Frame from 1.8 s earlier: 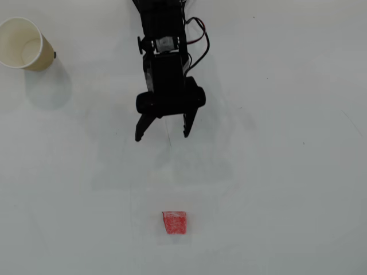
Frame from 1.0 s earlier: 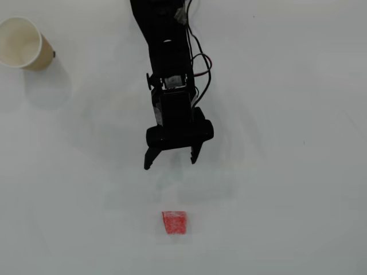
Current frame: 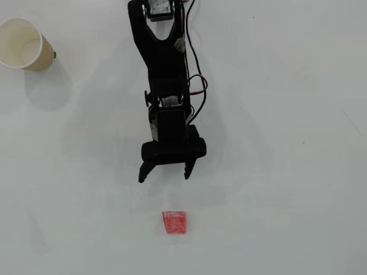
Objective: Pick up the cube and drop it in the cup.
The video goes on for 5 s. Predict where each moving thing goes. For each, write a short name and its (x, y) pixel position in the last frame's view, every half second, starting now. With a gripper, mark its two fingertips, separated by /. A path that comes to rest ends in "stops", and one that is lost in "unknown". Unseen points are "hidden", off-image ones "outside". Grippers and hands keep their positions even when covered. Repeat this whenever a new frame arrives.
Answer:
red cube: (175, 222) (175, 222) (175, 222) (175, 222) (175, 222) (175, 222) (175, 222) (177, 223) (182, 224) (182, 213) (179, 200)
gripper: (186, 181)/(146, 190) (197, 188)/(158, 198) (202, 196)/(162, 207) (186, 201)/(147, 209) (181, 206)/(141, 213) (189, 212)/(150, 220) (190, 222)/(151, 230) (192, 226)/(157, 234) (192, 228)/(174, 232) (191, 228)/(175, 232) (190, 216)/(174, 220)

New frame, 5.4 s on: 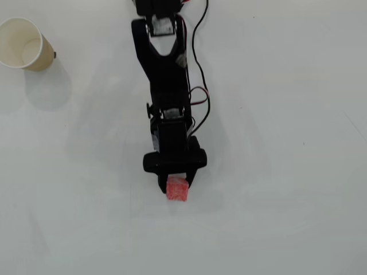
red cube: (177, 188) (153, 164) (129, 139) (84, 111) (46, 84) (35, 60) (23, 40) (16, 25) (27, 32) (29, 36) (28, 39)
gripper: (187, 194)/(170, 198) (179, 181)/(160, 184) (140, 152)/(119, 150) (86, 132)/(66, 124) (50, 102)/(34, 90) (39, 75)/(27, 62) (24, 56)/(14, 43) (14, 38)/(5, 23) (30, 45)/(22, 32) (37, 50)/(28, 38) (33, 52)/(24, 40)

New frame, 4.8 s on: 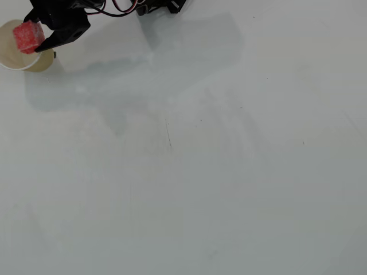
red cube: (29, 37) (26, 41) (22, 46) (12, 37) (10, 37) (15, 37) (19, 43) (28, 50) stops
gripper: (34, 51)/(26, 39) (32, 56)/(23, 44) (28, 59)/(19, 48) (14, 50)/(6, 37) (13, 50)/(4, 37) (20, 50)/(12, 38) (14, 54)/outside (14, 53)/outside (6, 56)/outside (9, 79)/(9, 79) (94, 121)/(94, 121)

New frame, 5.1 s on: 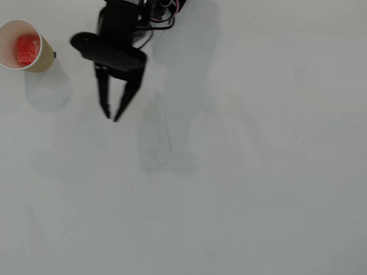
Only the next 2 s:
gripper: (106, 123)/(106, 123) (168, 114)/(168, 114) (175, 94)/(175, 94) (173, 77)/(173, 77) (173, 76)/(173, 76)

